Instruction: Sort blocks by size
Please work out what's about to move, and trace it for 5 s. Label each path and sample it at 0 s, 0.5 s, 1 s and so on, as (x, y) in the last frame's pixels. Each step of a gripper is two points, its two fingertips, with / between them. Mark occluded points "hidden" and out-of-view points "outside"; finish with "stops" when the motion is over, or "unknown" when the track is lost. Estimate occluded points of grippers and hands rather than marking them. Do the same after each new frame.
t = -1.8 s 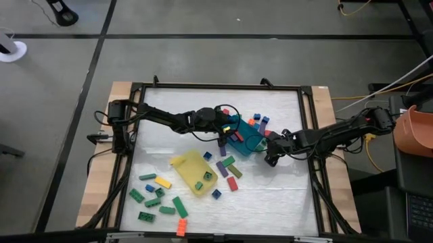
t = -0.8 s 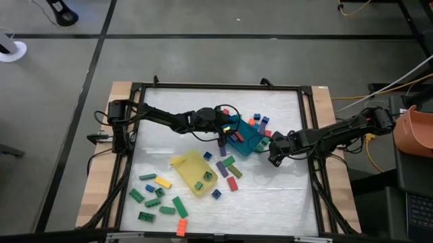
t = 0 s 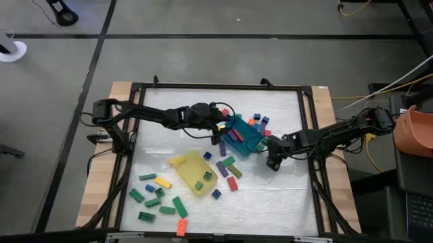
small green block: (265, 142) (249, 155) (225, 159) (205, 165) (198, 167) (191, 167) (185, 167) stops
long yellow block: (178, 160) (178, 160) (178, 160) (178, 160) (178, 160) (178, 160) (180, 160) (182, 159) (181, 157) (185, 143) (207, 125)
robot's left gripper: (229, 121)/(231, 128) (199, 126)/(200, 133) (172, 138)/(175, 144) (167, 147)/(169, 154) (166, 158)/(167, 165) (169, 158)/(171, 165) (172, 157)/(174, 164) (172, 158)/(173, 165) (172, 159)/(172, 162) (170, 144)/(171, 147) (208, 125)/(209, 128)
robot's right gripper: (269, 159)/(271, 155) (248, 164)/(248, 158) (222, 164)/(221, 157) (203, 171)/(201, 164) (200, 171)/(199, 164) (202, 170)/(201, 159) (216, 161)/(215, 149) (235, 156)/(234, 144) (261, 148)/(261, 137) (265, 151)/(266, 142) (265, 152)/(268, 143)

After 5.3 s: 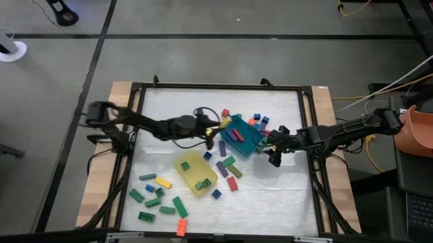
long yellow block: (225, 123) (242, 137) (249, 142) stops
robot's left gripper: (224, 125)/(225, 128) (235, 126)/(237, 133) (221, 130)/(223, 138) (201, 166)/(201, 174) (182, 200)/(186, 205) (177, 234)/(185, 235) (177, 232)/(185, 233) (178, 226)/(185, 227) (180, 226)/(187, 228) (182, 222)/(189, 223) (183, 223)/(190, 225)

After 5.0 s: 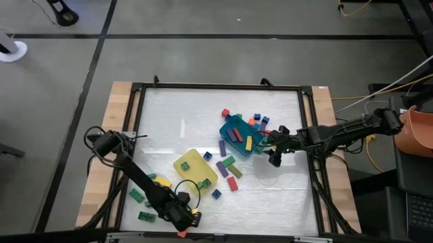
long orange block: (184, 229) (184, 229) (184, 229) (184, 229) (187, 225) (195, 219) (211, 215) (235, 196) (236, 175) (237, 155) (239, 140)
robot's left gripper: (183, 223)/(190, 225) (183, 222)/(190, 224) (183, 220)/(190, 223) (184, 220)/(189, 221) (186, 219)/(191, 220) (194, 211)/(198, 213) (214, 210)/(218, 212) (240, 185)/(242, 187) (245, 135)/(247, 138) (238, 122)/(241, 126) (238, 126)/(241, 130)

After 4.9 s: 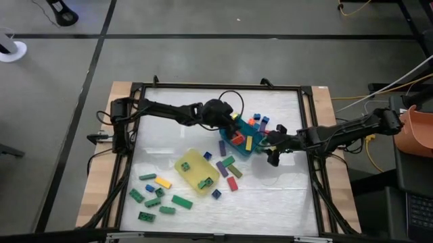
small green block: (259, 148) (259, 148) (259, 148) (260, 147) (261, 147) (261, 147) (261, 147) (261, 147) (257, 150) (239, 156) (220, 163)
robot's left gripper: (238, 123)/(241, 128) (236, 131)/(238, 135) (232, 127)/(233, 131) (230, 131)/(231, 135) (230, 137)/(231, 142) (227, 138)/(228, 142) (225, 147)/(226, 152) (224, 153)/(225, 159) (215, 158)/(217, 164) (200, 170)/(202, 176) (190, 182)/(192, 187)
robot's right gripper: (261, 150)/(264, 141) (260, 147)/(265, 140) (257, 150)/(261, 142) (257, 152)/(261, 144) (256, 151)/(260, 142) (261, 151)/(264, 142) (261, 152)/(264, 144) (262, 152)/(263, 147) (259, 160)/(260, 155) (241, 165)/(240, 159) (219, 167)/(218, 161)

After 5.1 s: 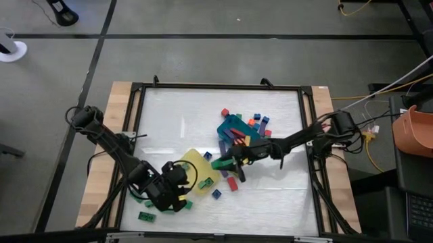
small green block: (216, 164) (202, 162) (193, 161) stops
robot's left gripper: (189, 184)/(191, 190) (187, 189)/(189, 194) (190, 198)/(191, 203) (186, 200)/(186, 206) (187, 199)/(187, 205) (188, 201)/(187, 207) (190, 196)/(190, 205) (188, 198)/(186, 208) (189, 202)/(188, 207) (209, 202)/(208, 207) (235, 145)/(235, 151)
robot's right gripper: (216, 168)/(215, 162) (204, 172)/(203, 165) (214, 166)/(213, 157) (228, 151)/(228, 142) (245, 142)/(246, 132) (257, 140)/(258, 131) (259, 141)/(260, 133) stops

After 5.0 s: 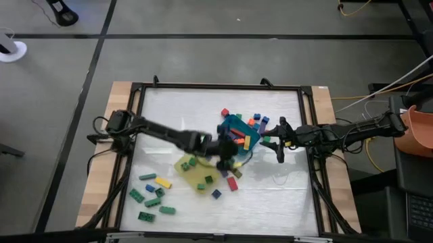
long yellow block: (163, 182) (163, 182) (163, 182) hidden hidden hidden hidden hidden hidden (237, 129) (231, 128)
robot's left gripper: (237, 142)/(237, 148) (239, 128)/(240, 136) (195, 148)/(198, 156) (174, 179)/(174, 189) (169, 183)/(169, 192) (166, 179)/(166, 188) (170, 185)/(170, 189) (187, 191)/(187, 195) (227, 160)/(226, 165) (239, 123)/(241, 128) (204, 133)/(207, 140)

